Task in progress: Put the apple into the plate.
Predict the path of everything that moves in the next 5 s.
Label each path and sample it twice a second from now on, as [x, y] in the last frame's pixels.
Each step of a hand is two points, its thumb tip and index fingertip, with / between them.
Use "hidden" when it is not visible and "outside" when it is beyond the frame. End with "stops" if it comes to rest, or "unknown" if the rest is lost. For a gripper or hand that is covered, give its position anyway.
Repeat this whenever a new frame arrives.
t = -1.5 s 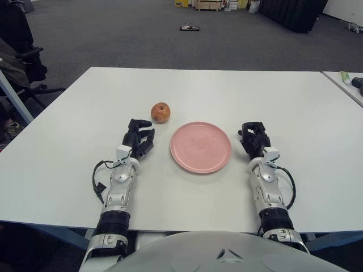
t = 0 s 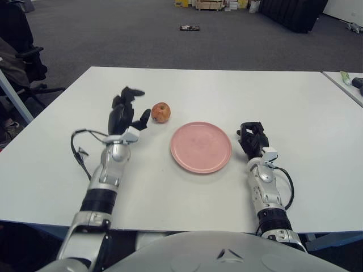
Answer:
left robot hand: [149, 110]/[144, 93] [159, 107]/[149, 73] [163, 108]/[154, 68] [163, 110]/[157, 71] [162, 113]/[158, 77] [161, 117]/[157, 84] [161, 121]/[157, 90] [160, 123]/[161, 93] [162, 120]/[167, 90] [164, 113]/[174, 84] [165, 112]/[179, 83]

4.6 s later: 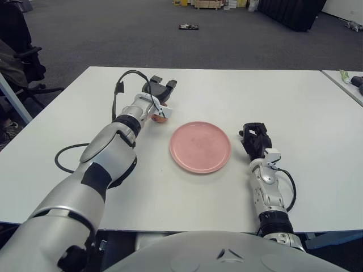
left robot hand: [165, 111]/[176, 83] [165, 112]/[180, 83] [164, 112]/[178, 86] [162, 114]/[173, 89] [161, 117]/[168, 93] [160, 122]/[168, 99] [159, 123]/[169, 102] [159, 124]/[170, 102] [159, 124]/[171, 102] [157, 124]/[169, 103] [156, 124]/[167, 104]

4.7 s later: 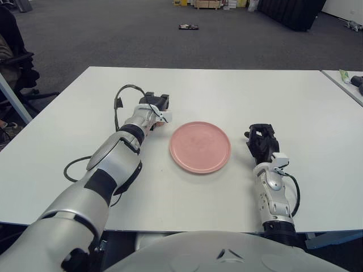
red-orange apple: [158, 116] [158, 116] [159, 109] [159, 102] [163, 87] [177, 72] [200, 88] [207, 107] [204, 123] [200, 139] [197, 142]
left robot hand: [156, 125]/[168, 104] [157, 124]/[166, 104] [157, 117]/[165, 98] [157, 111]/[165, 91] [161, 97]/[169, 76] [173, 85]/[185, 60] [192, 99]/[211, 77] [197, 115]/[220, 98] [192, 127]/[217, 117] [188, 140]/[214, 135] [189, 142]/[214, 136]

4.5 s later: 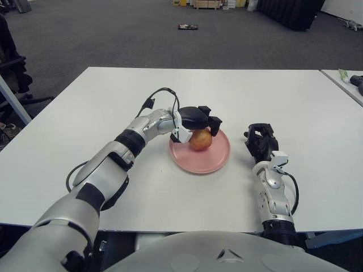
red-orange apple: [200, 139] [197, 142] [195, 145] [192, 145] [186, 140] [183, 137] [189, 141] [192, 144] [187, 142] [188, 142] [191, 143]
pink plate: [200, 147] [197, 150] [193, 152] stops
left robot hand: [188, 140]/[214, 135] [189, 142]/[214, 136] [190, 144]/[214, 137] [186, 137]/[208, 125] [176, 115]/[192, 94] [166, 97]/[177, 71] [156, 97]/[165, 80] [149, 97]/[155, 89] [151, 103]/[153, 97] [152, 109]/[150, 104] [150, 115]/[148, 110]
right robot hand: [251, 130]/[250, 127] [251, 130]/[250, 127] [252, 130]/[251, 127] [252, 129]/[251, 127] [252, 128]/[251, 125] [251, 126]/[250, 123] [250, 117]/[249, 114] [249, 111]/[248, 109] [249, 115]/[248, 113] [249, 119]/[248, 117] [249, 122]/[248, 119]

